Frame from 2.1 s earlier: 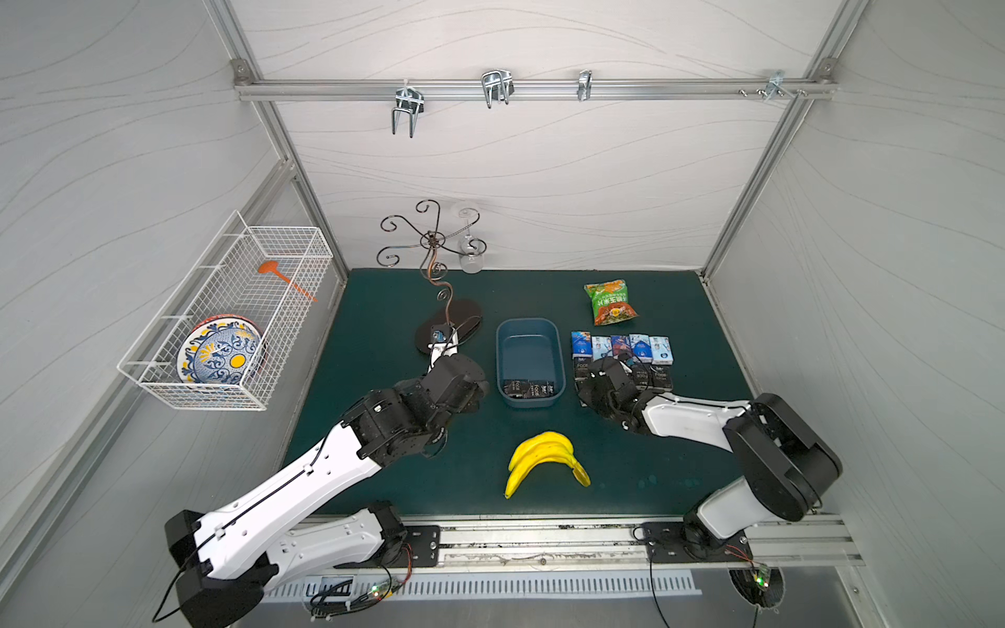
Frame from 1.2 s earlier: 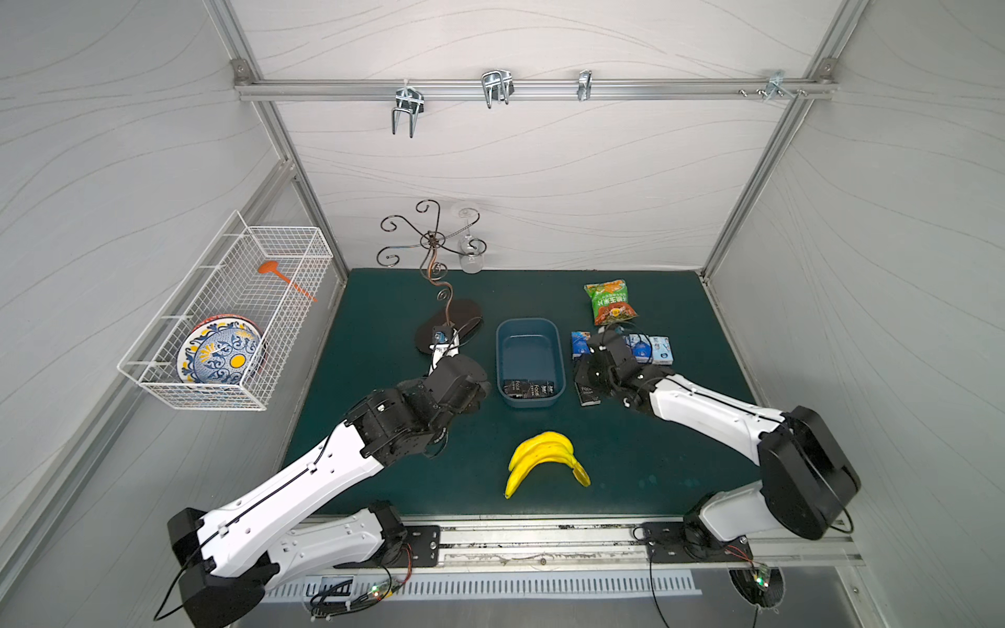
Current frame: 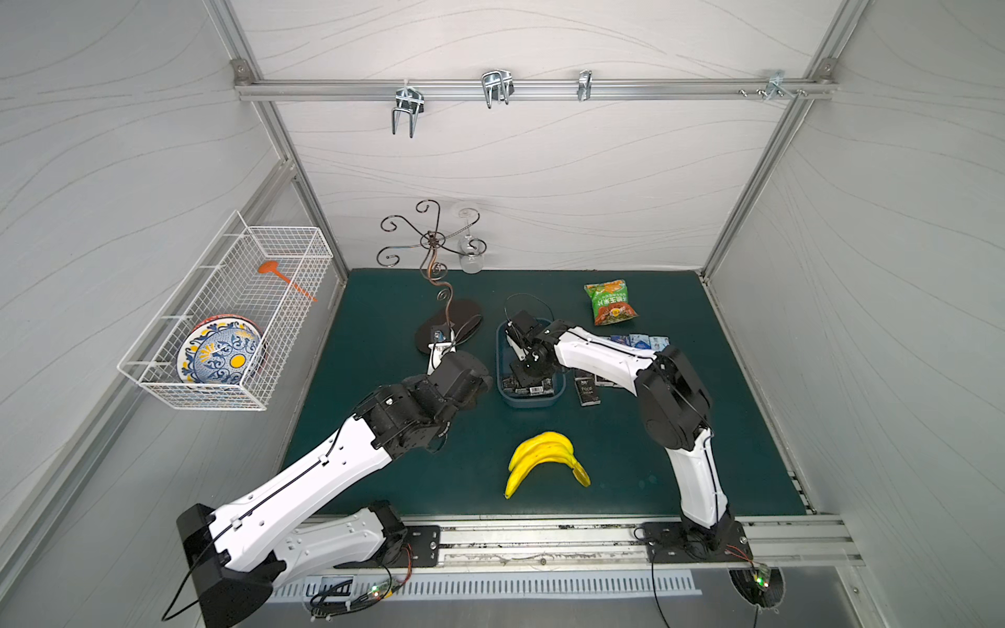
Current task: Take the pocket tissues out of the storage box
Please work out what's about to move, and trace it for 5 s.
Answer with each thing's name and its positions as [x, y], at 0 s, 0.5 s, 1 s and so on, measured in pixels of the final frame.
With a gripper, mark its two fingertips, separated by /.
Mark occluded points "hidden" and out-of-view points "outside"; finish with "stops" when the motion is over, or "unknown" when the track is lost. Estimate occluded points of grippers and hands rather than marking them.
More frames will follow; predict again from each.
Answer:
black pocket tissue pack: [515, 385] [529, 356] [526, 359] [520, 366] [520, 368] [558, 391] [606, 418] [617, 429] [603, 431] [596, 431] [595, 433]
black pocket tissue pack: [529, 388] [521, 358] stops
black pocket tissue pack: [542, 386] [540, 368] stops
right gripper: [517, 383]/[531, 382] [524, 358]/[537, 361] [521, 362]/[530, 356] [517, 371]/[522, 357] [517, 376]/[521, 362] [554, 397]/[560, 385] [600, 423]/[609, 413] [610, 433]/[621, 426] [596, 432]/[610, 430] [590, 426]/[605, 425] [592, 423]/[605, 422]

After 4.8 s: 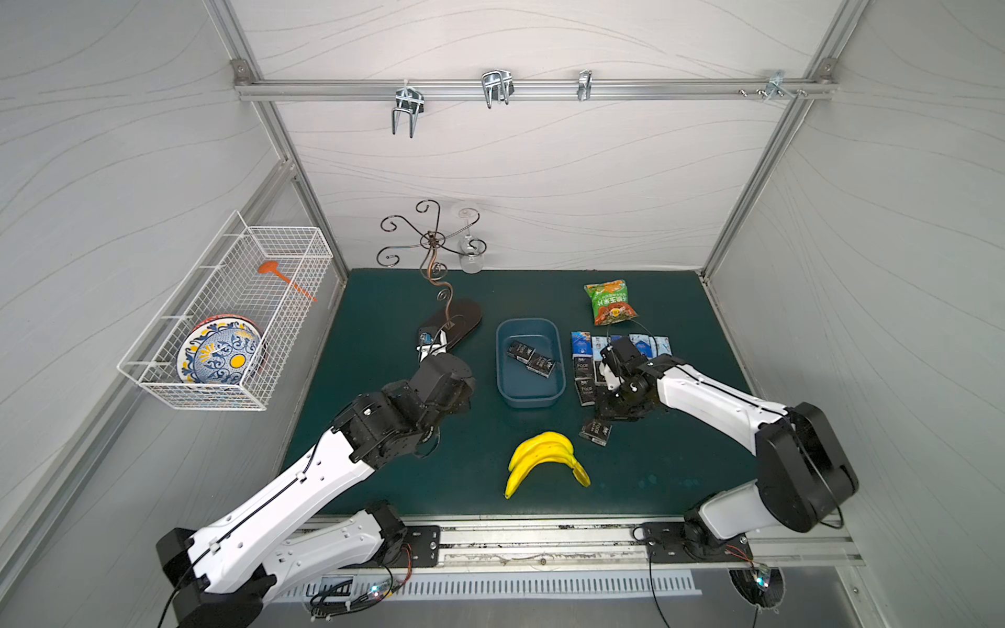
black pocket tissue pack: [597, 430] [592, 438] [589, 440] [589, 440] [589, 440] [587, 441] [596, 428] [604, 414] [612, 400] stops
right gripper: [595, 418]/[608, 416] [587, 430]/[600, 431] [582, 436]/[596, 439] [581, 435]/[595, 440] [584, 433]/[598, 433] [578, 436]/[592, 441] [591, 426]/[601, 425] [604, 416]/[611, 409] [617, 405]/[620, 392] [615, 402]/[617, 390] [612, 400]/[614, 387]

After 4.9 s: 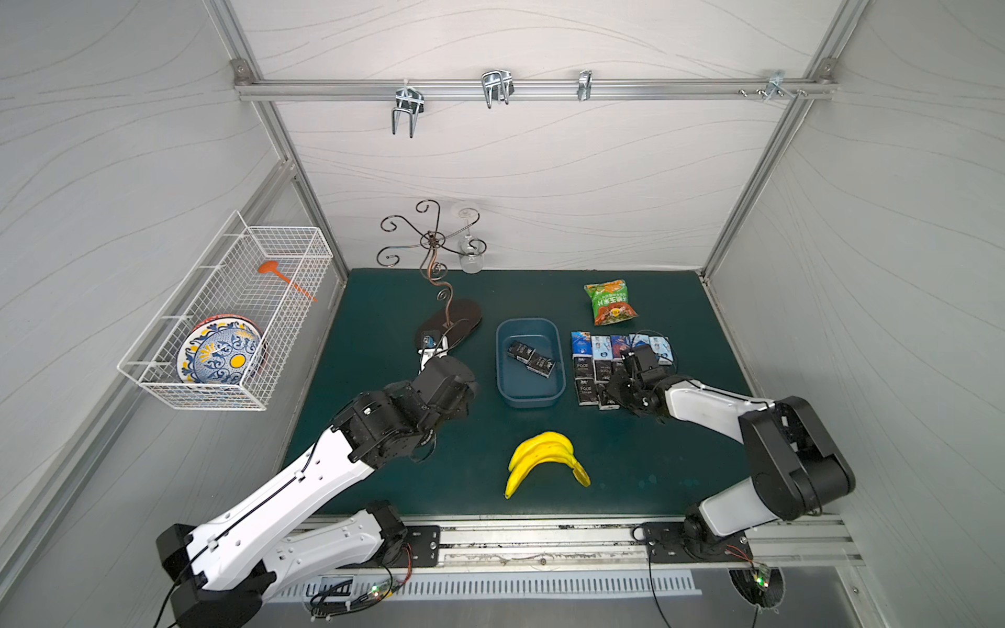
left gripper: [426, 361]/[444, 361] [422, 363]/[441, 363] [424, 361]/[443, 361] [441, 363]/[460, 364] [447, 363]/[466, 365] [452, 364]/[471, 367] stops
right gripper: [612, 400]/[614, 388] [612, 397]/[614, 385] [614, 400]/[616, 388] [600, 397]/[600, 385] [605, 403]/[607, 390] [611, 408]/[613, 396] [619, 412]/[622, 400] [632, 409]/[634, 397] [631, 404]/[632, 392] [622, 402]/[624, 390] [617, 398]/[618, 386]

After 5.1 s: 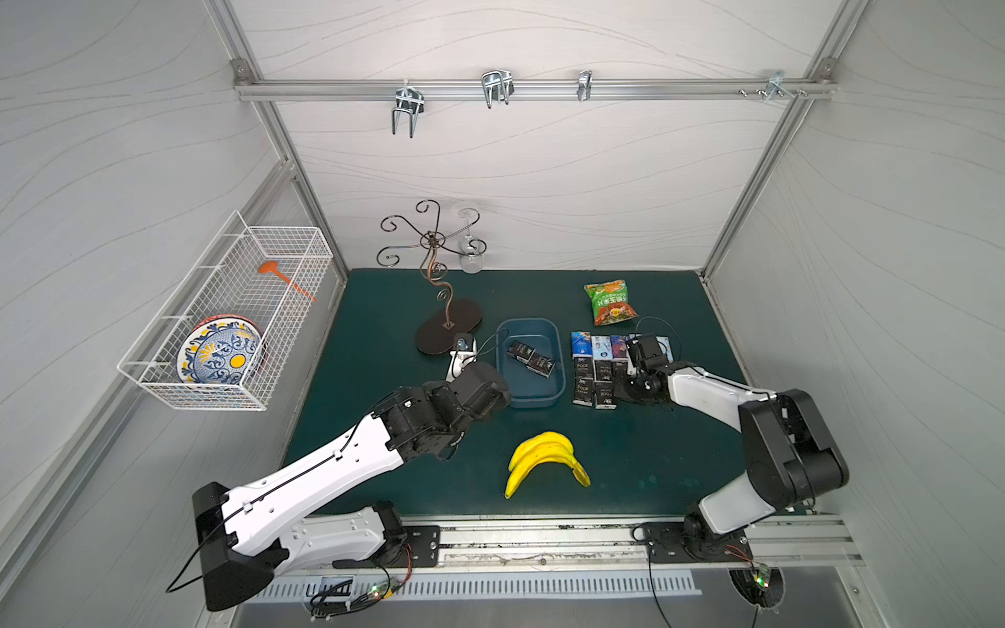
black pocket tissue pack: [520, 352] [520, 352] [520, 352] [519, 352] [518, 353] [519, 353] [546, 331] [595, 369] [633, 441] stops
right gripper: [616, 397]/[617, 385] [588, 378]/[593, 369] [558, 357]/[566, 353] [524, 349]/[537, 348] [512, 356]/[526, 352] [513, 355]/[527, 352] [541, 333]/[553, 331] [589, 369]/[601, 366] [625, 438]/[639, 436] [625, 435]/[637, 433] [627, 440]/[634, 429]

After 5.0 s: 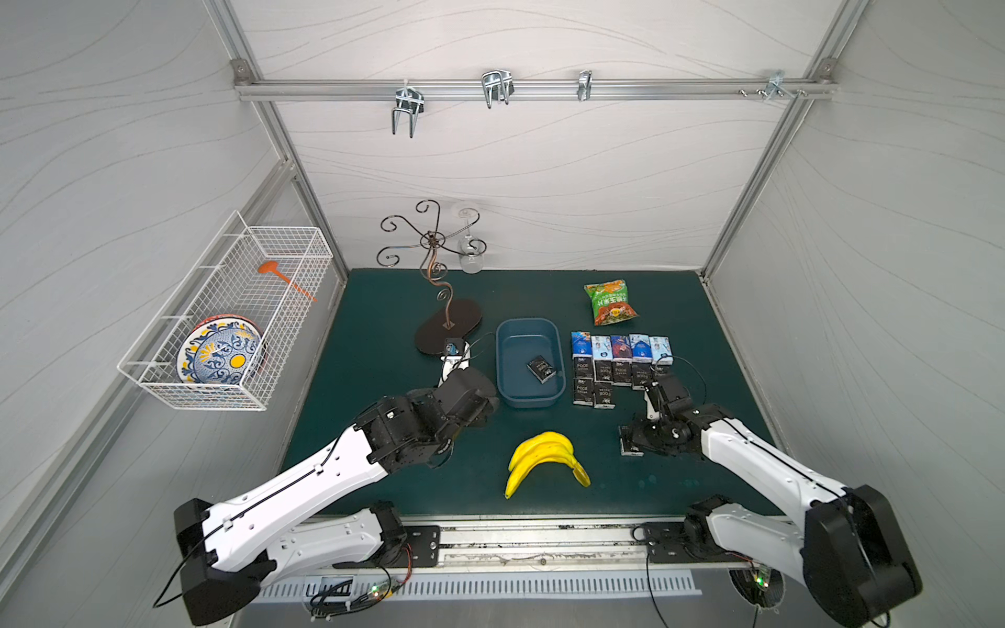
black pocket tissue pack: [631, 441] [629, 428] [628, 416] [626, 407] [623, 397] [627, 400] stops
right gripper: [627, 441]/[634, 430] [627, 428]/[633, 417] [628, 415]/[634, 404] [627, 406]/[632, 395] [627, 396]/[631, 385] [630, 399]/[634, 388] [633, 403]/[638, 392] stops

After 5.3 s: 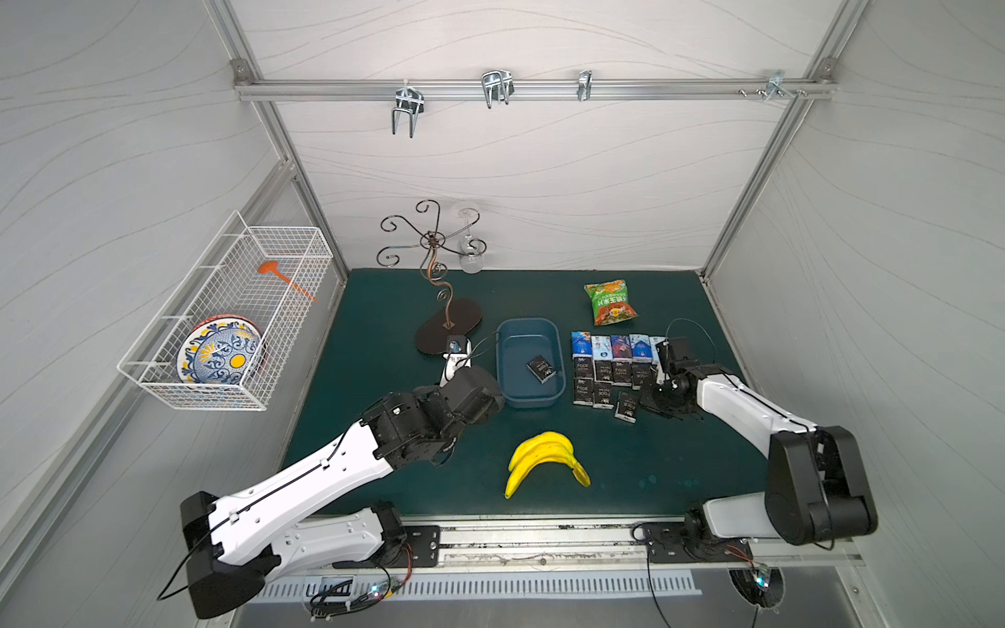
right gripper: [641, 408]/[644, 396] [634, 411]/[638, 399] [634, 406]/[638, 394] [633, 413]/[637, 400] [624, 421]/[628, 408] [617, 420]/[622, 408] [615, 418]/[620, 406] [589, 391]/[596, 383] [549, 366]/[561, 362] [527, 372]/[542, 365] [526, 372]/[542, 364]

